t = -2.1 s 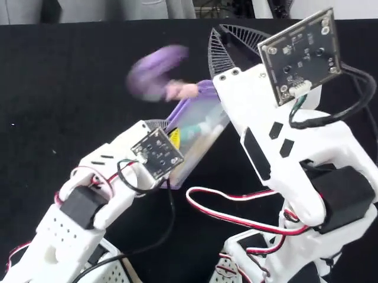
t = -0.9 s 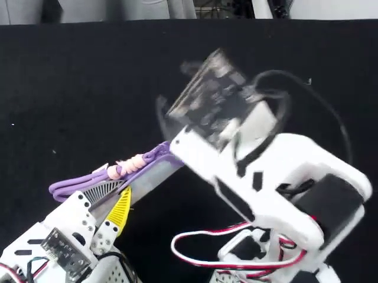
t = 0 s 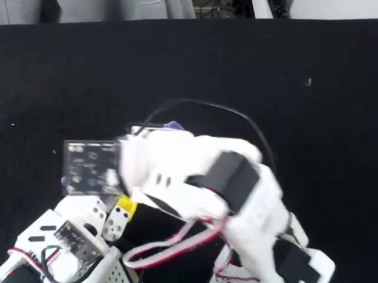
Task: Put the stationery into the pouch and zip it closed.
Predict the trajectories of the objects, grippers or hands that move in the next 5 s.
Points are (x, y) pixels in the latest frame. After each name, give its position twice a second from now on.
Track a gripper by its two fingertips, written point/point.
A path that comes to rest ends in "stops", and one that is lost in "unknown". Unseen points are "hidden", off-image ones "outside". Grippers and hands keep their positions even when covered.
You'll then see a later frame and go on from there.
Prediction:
purple mesh zipper pouch: (125, 180) (127, 179) (124, 178) (124, 173) (145, 164) (156, 160) (176, 163) (168, 171) (151, 175) (132, 173) (113, 172)
left gripper: (129, 169)/(137, 174) (133, 167)/(141, 172) (134, 167)/(142, 172) (134, 164)/(141, 169) (134, 164)/(139, 169) (131, 164)/(144, 175) (126, 163)/(158, 192) (145, 146)/(178, 177) (150, 139)/(178, 165) (123, 155)/(146, 172) (96, 171)/(115, 179)
right gripper: (106, 177)/(113, 139) (110, 172)/(113, 147) (117, 158)/(118, 151) (131, 130)/(134, 123) (169, 82)/(175, 75) (176, 76)/(184, 66) (170, 80)/(179, 69) (159, 88)/(169, 76) (155, 89)/(164, 77) (161, 78)/(171, 68) (168, 67)/(178, 58)

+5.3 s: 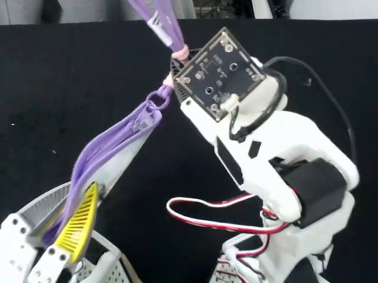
purple mesh zipper pouch: (102, 171) (75, 177) (60, 180) (57, 180) (54, 180) (51, 180) (53, 181) (67, 177) (80, 173) (216, 108) (181, 92)
left gripper: (80, 180)/(96, 183) (47, 198)/(63, 198) (30, 208)/(47, 207) (26, 207)/(43, 206) (19, 206)/(36, 205) (12, 205)/(29, 203) (14, 203)/(32, 200) (30, 195)/(50, 194) (38, 187)/(61, 183) (60, 165)/(119, 196) (48, 178)/(105, 207)
right gripper: (172, 60)/(182, 52) (207, 32)/(216, 25) (226, 17)/(233, 11) (203, 35)/(211, 28) (165, 67)/(174, 59) (128, 99)/(137, 90) (123, 107)/(133, 95) (189, 97)/(194, 73) (195, 93)/(203, 68) (246, 69)/(258, 47) (221, 62)/(233, 44)

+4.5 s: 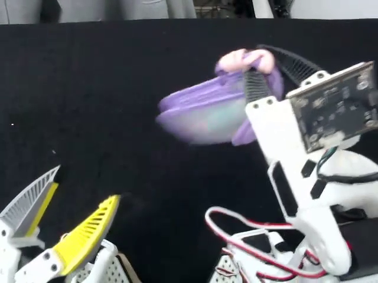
purple mesh zipper pouch: (216, 108) (181, 92) (164, 91) (175, 113) (185, 134) (193, 134) (152, 150) (167, 150) (159, 150) (136, 151) (113, 151)
left gripper: (60, 165)/(119, 196) (48, 178)/(105, 207) (47, 181)/(101, 208) (61, 171)/(109, 193) (74, 161)/(117, 178) (103, 154)/(154, 187) (132, 159)/(175, 199) (130, 134)/(174, 163) (123, 130)/(160, 149) (111, 140)/(135, 151) (99, 150)/(111, 152)
right gripper: (246, 69)/(258, 47) (221, 62)/(233, 44) (203, 60)/(216, 45) (197, 67)/(209, 53) (191, 74)/(201, 61) (198, 81)/(207, 62) (187, 87)/(194, 68) (189, 88)/(196, 68) (202, 76)/(209, 59) (222, 56)/(229, 43) (242, 37)/(250, 27)

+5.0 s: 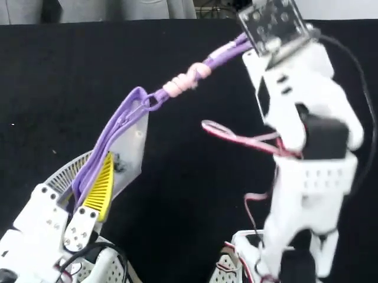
purple mesh zipper pouch: (113, 151) (110, 151) (94, 147) (79, 146) (73, 147) (73, 147) (73, 148) (73, 150) (74, 149) (76, 149) (83, 144)
left gripper: (99, 150)/(111, 152) (95, 151)/(106, 153) (73, 143)/(85, 143) (51, 140)/(64, 138) (43, 142)/(57, 140) (43, 142)/(57, 140) (43, 142)/(57, 140) (43, 143)/(57, 140) (43, 142)/(58, 139) (45, 140)/(60, 137) (56, 138)/(70, 135)
right gripper: (242, 37)/(250, 27) (256, 18)/(262, 11) (207, 68)/(229, 41) (143, 108)/(170, 68) (108, 120)/(131, 80) (99, 132)/(123, 91) (97, 128)/(123, 87) (97, 119)/(125, 80) (92, 115)/(114, 83) (96, 109)/(109, 91) (135, 84)/(149, 64)

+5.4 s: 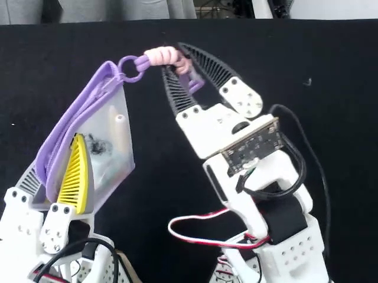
purple mesh zipper pouch: (89, 141) (101, 137) (91, 137) (80, 137) (105, 137) (131, 138) (165, 146) (178, 152) stops
left gripper: (64, 136)/(78, 134) (72, 133)/(86, 132) (61, 138)/(75, 136) (49, 143)/(63, 141) (84, 129)/(103, 131) (123, 115)/(147, 120) (140, 91)/(171, 97) (100, 75)/(116, 77) (75, 106)/(81, 107) (61, 134)/(66, 135) (67, 142)/(71, 142)
right gripper: (164, 65)/(178, 44) (182, 31)/(196, 8) (213, 15)/(224, 3) (245, 1)/(253, 0) (254, 0)/(262, 0) (262, 0)/(269, 0) (267, 0)/(274, 0) (271, 0)/(278, 0) (276, 34)/(284, 33) (271, 79)/(278, 78) (248, 124)/(254, 123)

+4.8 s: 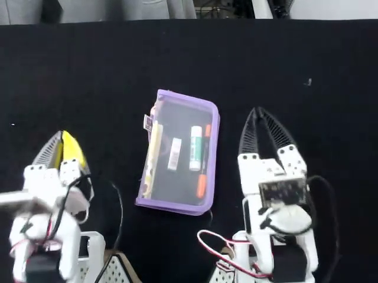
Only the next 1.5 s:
left gripper: (60, 131)/(64, 131) (81, 164)/(85, 164) (78, 184)/(83, 184) (78, 188)/(83, 188)
right gripper: (255, 108)/(260, 107) (235, 157)/(241, 156) (239, 172)/(244, 170) (239, 176)/(245, 174)

